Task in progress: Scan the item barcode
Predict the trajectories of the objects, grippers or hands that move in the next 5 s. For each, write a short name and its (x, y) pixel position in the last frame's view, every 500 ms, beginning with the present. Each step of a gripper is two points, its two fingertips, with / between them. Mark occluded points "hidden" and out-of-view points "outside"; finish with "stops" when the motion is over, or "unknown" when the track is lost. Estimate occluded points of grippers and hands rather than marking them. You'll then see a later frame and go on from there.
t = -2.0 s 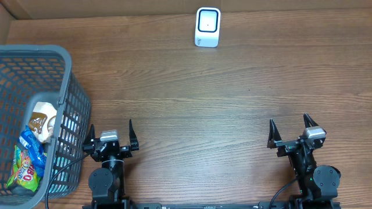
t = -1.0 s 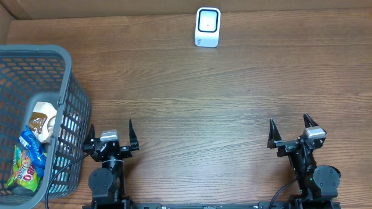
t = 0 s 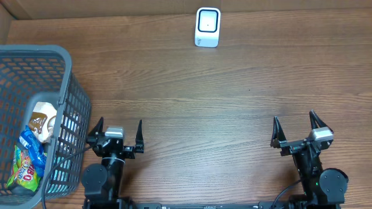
beige and clear snack bag: (45, 122) hidden hidden hidden (45, 122) (51, 98) (58, 67) (94, 65) (173, 105) (172, 107) (170, 110)
blue snack packet: (33, 150) hidden hidden hidden hidden hidden hidden (45, 143) stops
robot's left gripper: (104, 120)/(137, 122) (101, 89)/(138, 97) (86, 54)/(127, 60) (48, 68)/(82, 52) (23, 137)/(40, 107) (58, 143)/(69, 123) (29, 104)/(30, 103) (126, 58)/(132, 56) (164, 109)/(180, 108) (113, 56)/(148, 48) (1, 145)/(18, 112)
robot's right gripper: (275, 117)/(309, 111) (287, 115)/(326, 109) (285, 84)/(323, 78) (273, 75)/(306, 73) (272, 76)/(305, 74) (272, 78)/(305, 77) stops

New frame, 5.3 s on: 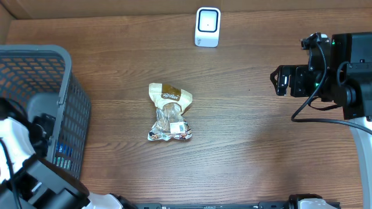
beige and clear snack bag: (170, 112) (170, 112) (170, 112) (168, 114) (173, 121) (177, 124) stops
blue snack packet: (45, 143) (71, 105) (96, 66) (130, 93) (146, 118) stops
green Haribo candy bag: hidden hidden (26, 169) (26, 169) (26, 169) (26, 169) (26, 169) (26, 169) (26, 169) (28, 163) (23, 96)
robot's left gripper: (42, 153)/(55, 129) (57, 153)/(58, 150) (46, 72)/(49, 70) (145, 106)/(147, 106) (138, 106)/(159, 107) (10, 87)/(37, 63) (16, 153)/(27, 128) (22, 176)/(32, 151) (25, 178)/(34, 159) (34, 165)/(35, 165) (21, 93)/(21, 92)
robot's right gripper: (271, 77)/(304, 75) (271, 77)/(304, 75) (271, 75)/(304, 73) (271, 75)/(304, 73) (271, 75)/(304, 73) (271, 75)/(304, 73) (270, 75)/(302, 73) (268, 75)/(300, 73) (267, 77)/(295, 76) stops

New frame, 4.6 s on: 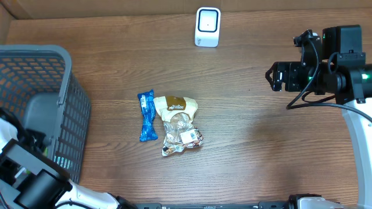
green Haribo candy bag: (29, 162) (22, 80) (149, 44) (213, 106) (216, 110) stops
light teal packet: (59, 173) hidden (59, 173) (59, 173) (59, 173) (59, 173) hidden hidden hidden (53, 152) (53, 152)
robot's left gripper: (37, 158)/(37, 157) (23, 75)/(24, 75) (160, 64)/(160, 64) (221, 115)/(223, 115) (166, 57)/(187, 49) (17, 113)/(43, 85) (29, 169)/(43, 137) (55, 187)/(64, 159) (58, 178)/(62, 167) (14, 118)/(15, 118) (14, 143)/(32, 115)

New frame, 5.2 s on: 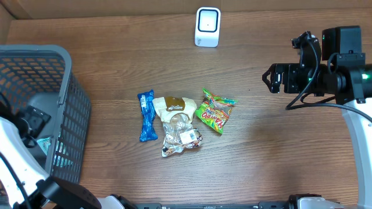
light teal packet: (53, 152) (53, 152) (56, 148) (28, 110) (96, 65) (175, 87) (203, 103) (204, 106) stops
robot's left gripper: (25, 153)/(43, 125) (46, 162)/(64, 139) (58, 153)/(65, 144) (23, 115)/(27, 108) (93, 63)/(103, 60) (190, 83)/(198, 83) (201, 104)/(216, 104) (158, 53)/(174, 50) (93, 42)/(115, 36) (119, 44)/(140, 39) (138, 48)/(157, 44)
robot's right gripper: (263, 78)/(293, 77) (263, 78)/(293, 77) (264, 78)/(294, 77) (264, 78)/(294, 77) (264, 77)/(294, 75) (264, 76)/(294, 74) (264, 76)/(294, 74) (261, 74)/(290, 73) (252, 67)/(272, 72) (207, 90)/(226, 95) (194, 103)/(213, 107)

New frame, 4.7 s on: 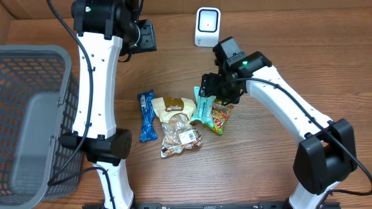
light teal packet: (204, 106) (207, 110) (221, 82) (232, 75) (241, 77) (245, 78) (245, 78) (248, 81) (249, 82) (246, 87) (243, 92)
robot's left gripper: (134, 48)/(153, 44) (138, 48)/(158, 44) (138, 48)/(158, 44) (138, 48)/(159, 44) (135, 49)/(167, 42) stops
robot's right gripper: (199, 94)/(219, 98) (206, 105)/(213, 106) (217, 77)/(218, 77) (239, 69)/(239, 69) (242, 76)/(242, 76) (245, 76)/(246, 76) (246, 77)/(246, 77) (248, 79)/(249, 79) (249, 80)/(249, 80) (249, 83)/(249, 83) (246, 96)/(246, 96)

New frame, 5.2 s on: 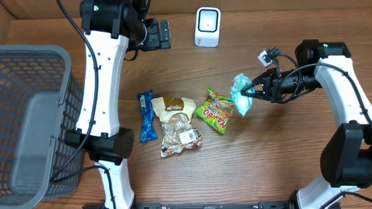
light teal packet: (242, 94) (242, 86) (247, 87) (250, 88) (257, 89) (265, 91) (275, 97) (274, 98) (277, 98) (283, 101) (283, 101)
robot's right gripper: (242, 92)/(242, 91) (241, 81)/(242, 81) (248, 85)/(248, 85) (251, 86)/(251, 86) (254, 87)/(254, 87) (269, 89)/(272, 89) (266, 76)/(282, 81) (254, 91)/(266, 89) (267, 91)/(278, 89) (266, 103)/(274, 102) (266, 92)/(277, 91)

